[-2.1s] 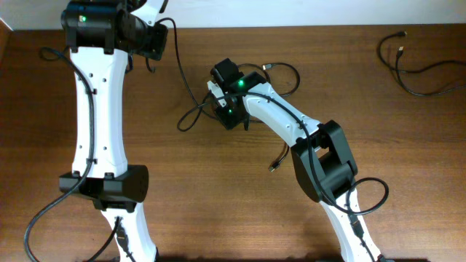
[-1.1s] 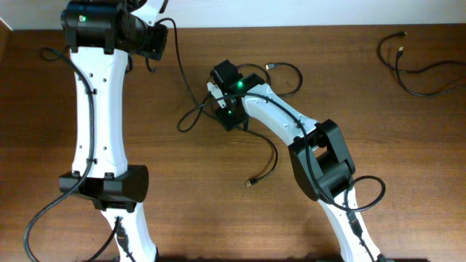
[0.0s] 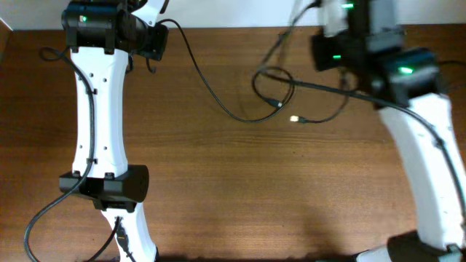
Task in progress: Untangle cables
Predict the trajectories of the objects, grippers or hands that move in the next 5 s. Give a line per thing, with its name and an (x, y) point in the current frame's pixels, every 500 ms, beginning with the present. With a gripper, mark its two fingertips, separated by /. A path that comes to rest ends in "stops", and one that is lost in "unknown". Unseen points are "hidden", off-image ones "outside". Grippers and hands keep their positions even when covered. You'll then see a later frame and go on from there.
short black cable: (335, 91) (393, 116) (435, 131) (443, 140) (445, 149) (448, 153) (451, 150) (451, 148) (450, 147) (449, 146) (444, 140)
robot's left gripper: (154, 42)/(154, 42) (154, 42)/(154, 42) (154, 41)/(154, 41) (156, 43)/(156, 43) (156, 41)/(156, 41) (156, 42)/(156, 42) (156, 43)/(156, 43) (156, 44)/(156, 44) (156, 44)/(156, 44) (156, 44)/(156, 44) (164, 43)/(164, 43)
robot's right gripper: (321, 34)/(322, 34) (387, 52)/(388, 52) (454, 72)/(454, 72) outside outside outside outside outside outside outside outside

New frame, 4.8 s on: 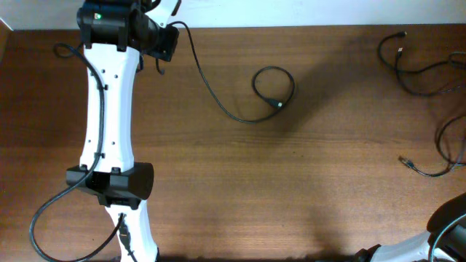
long black cable: (236, 91) (236, 91) (236, 91) (241, 89) (248, 89) (234, 93) (226, 95) stops
short black cable: (444, 149) (444, 132) stops
robot's left gripper: (164, 43)/(164, 43) (164, 43)/(164, 43) (164, 43)/(164, 43) (183, 45)/(183, 45) (236, 50)/(236, 50) (224, 39)/(259, 63) (219, 37)/(254, 61) (145, 22)/(189, 36) (110, 31)/(155, 38) (110, 32)/(156, 39) (114, 32)/(158, 39)
robot's right gripper: outside outside (401, 67)/(440, 73) (278, 87)/(314, 73) (292, 86)/(329, 73) (293, 87)/(330, 75) (250, 90)/(280, 76) (225, 106)/(252, 90) (212, 127)/(236, 110) (232, 117)/(232, 117) (312, 58)/(313, 58)

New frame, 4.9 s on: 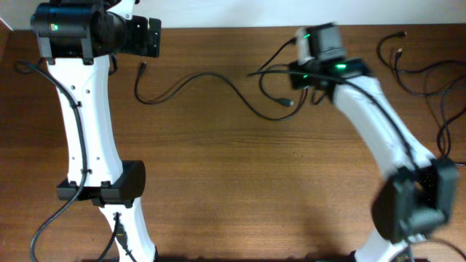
long black cable: (226, 93) (226, 93) (230, 92) (232, 91) (233, 91) (233, 91) (233, 91) (237, 92) (259, 89) (277, 76) (418, 119)
robot's left gripper: (112, 32)/(157, 39) (116, 35)/(160, 41) (116, 36)/(160, 43) (116, 38)/(161, 44) (116, 38)/(161, 44) (117, 38)/(161, 45) (119, 39)/(163, 45) stops
robot's right gripper: (300, 68)/(300, 68) (252, 96)/(281, 84) (237, 123)/(262, 109) (245, 119)/(254, 114) (235, 117)/(260, 103) (244, 99)/(271, 86) (257, 112)/(283, 100) (281, 111)/(283, 111) (282, 111)/(282, 111) (308, 67)/(308, 67) (432, 89)/(432, 89)

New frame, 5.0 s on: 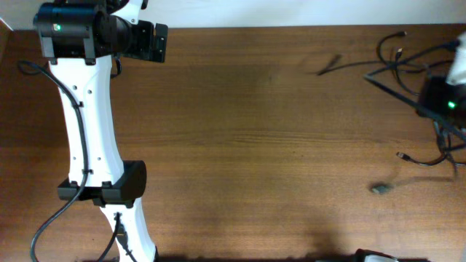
long black cable: (418, 119) (438, 162) (432, 166) (396, 190) (387, 189) (387, 186) (387, 186) (387, 186) (387, 186) (385, 184) (379, 181)
robot's left gripper: (121, 38)/(165, 45) (121, 38)/(165, 45) (122, 38)/(165, 45) (124, 40)/(167, 47) (130, 41)/(172, 49) (150, 38)/(191, 49) (150, 40)/(191, 50) (141, 35)/(185, 47) stops
robot's right gripper: (432, 89)/(432, 89) outside outside outside outside (383, 111)/(420, 123) (371, 113)/(406, 124) (398, 118)/(431, 133) (390, 125)/(422, 140) (386, 131)/(415, 144) (400, 137)/(400, 137)

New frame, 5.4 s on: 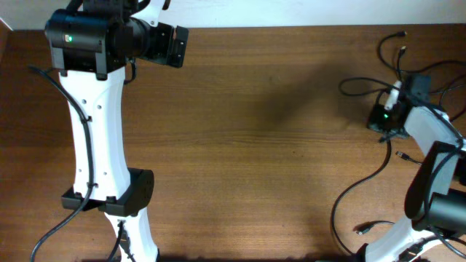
long black cable: (374, 178) (374, 176) (374, 176) (374, 176) (374, 176) (367, 174) (365, 164) (358, 156) (354, 155) (346, 164) (335, 166)
robot's right gripper: (376, 122)/(376, 122) (371, 117)/(400, 128) (370, 119)/(397, 129) (374, 123)/(391, 129) (369, 125)/(394, 133) (380, 125)/(381, 125) (379, 90)/(379, 90) (370, 59)/(371, 59) (373, 43)/(373, 43) (358, 72)/(358, 72) (317, 73)/(317, 73)

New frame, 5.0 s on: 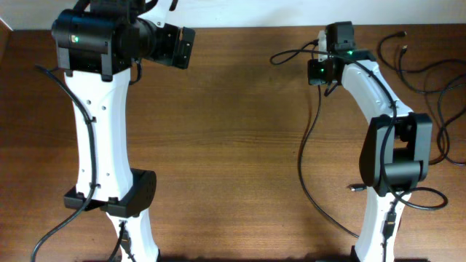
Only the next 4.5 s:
long black cable: (335, 166) (341, 164) (344, 160) stops
robot's right gripper: (317, 73)/(317, 73) (332, 74)/(335, 74) (318, 90)/(349, 88) outside (366, 45)/(418, 38) (344, 133)/(380, 139) (323, 188)/(360, 193) (316, 197)/(350, 205) (306, 194)/(337, 207) (312, 190)/(341, 205)

